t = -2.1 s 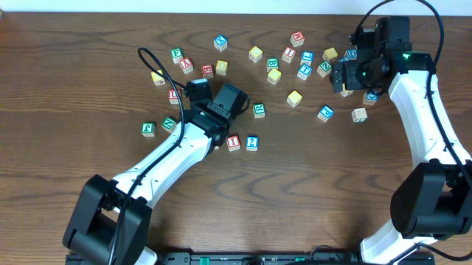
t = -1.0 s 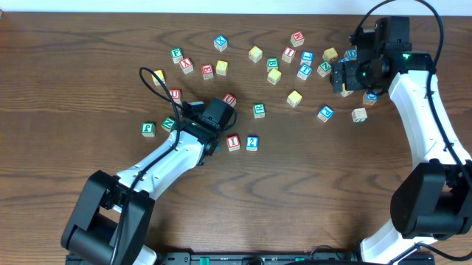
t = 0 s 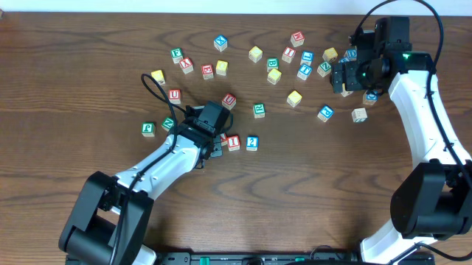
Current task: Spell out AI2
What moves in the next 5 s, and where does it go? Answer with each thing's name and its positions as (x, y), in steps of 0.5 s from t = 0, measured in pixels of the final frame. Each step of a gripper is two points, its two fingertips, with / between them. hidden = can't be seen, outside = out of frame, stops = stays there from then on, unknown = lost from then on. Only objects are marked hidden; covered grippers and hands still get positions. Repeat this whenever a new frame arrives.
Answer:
robot's left gripper: (193, 145)/(209, 143) (191, 132)/(207, 129) (193, 128)/(209, 127) (199, 130)/(215, 128) (203, 131)/(218, 130) (205, 132)/(221, 131) (206, 132)/(221, 131) (188, 133)/(204, 131) (197, 138)/(210, 136) (198, 146)/(212, 144) (203, 147)/(216, 146)

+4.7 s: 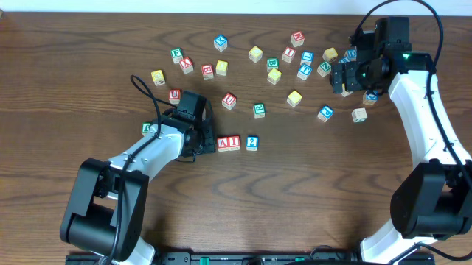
robot's left gripper: (199, 146)/(213, 144) (206, 147)/(219, 147) (209, 147)/(222, 147) (189, 138)/(203, 135) (171, 138)/(185, 135) (166, 126)/(181, 123) (159, 128)/(174, 126) stops
robot's right gripper: (331, 79)/(367, 75) (329, 79)/(364, 75) (329, 79)/(364, 75) (307, 83)/(340, 78) (258, 102)/(289, 91) (278, 107)/(281, 106) (275, 137)/(276, 137) (267, 140)/(267, 140) (266, 143)/(266, 143) (262, 144)/(262, 144) (258, 144)/(258, 144)

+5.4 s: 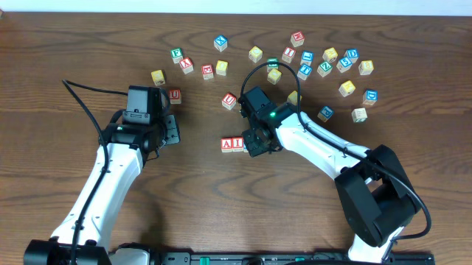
robot's right gripper: (257, 144)/(257, 144) (258, 136)/(258, 136) (252, 126)/(252, 126) (247, 125)/(247, 125) (233, 137)/(233, 137) (232, 139)/(232, 139) (231, 135)/(231, 135) (236, 122)/(236, 122) (239, 122)/(239, 122) (239, 124)/(239, 124) (236, 128)/(236, 128)

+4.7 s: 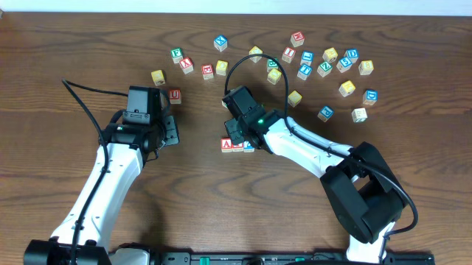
robot's right gripper: (238, 125)/(238, 125) (235, 131)/(235, 131) (237, 133)/(237, 133) (238, 134)/(238, 134) (237, 133)/(237, 133) (232, 131)/(232, 131) (229, 133)/(229, 133) (226, 136)/(226, 136) (227, 137)/(227, 137) (229, 129)/(229, 129) (245, 120)/(245, 120)

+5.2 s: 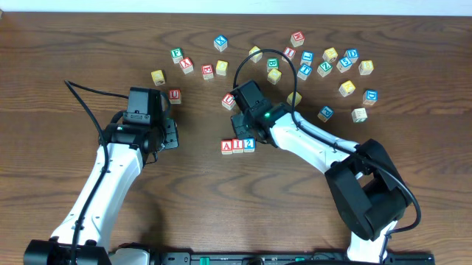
robot's left gripper: (156, 134)/(172, 133) (165, 139)/(180, 139) (200, 154)/(201, 154) (223, 164)/(224, 164) (229, 167)/(230, 167) (231, 156)/(232, 157) (229, 155)/(230, 155) (228, 154)/(229, 155) (230, 155)/(231, 156) stops
robot's right gripper: (244, 122)/(244, 122) (246, 116)/(246, 116) (278, 82)/(278, 82) (317, 68)/(317, 68) stops

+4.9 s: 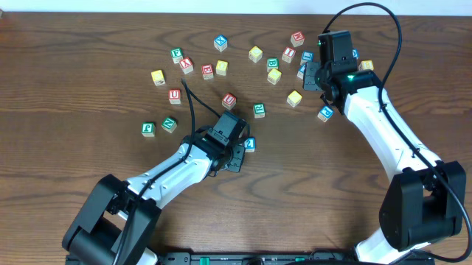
robot's left gripper: (232, 155)/(233, 155) (228, 165)/(229, 165) (218, 157)/(219, 157) (200, 144)/(201, 144) (202, 141)/(203, 141) (204, 143)/(206, 143) (213, 143)/(214, 144) (218, 146)/(219, 146) stops

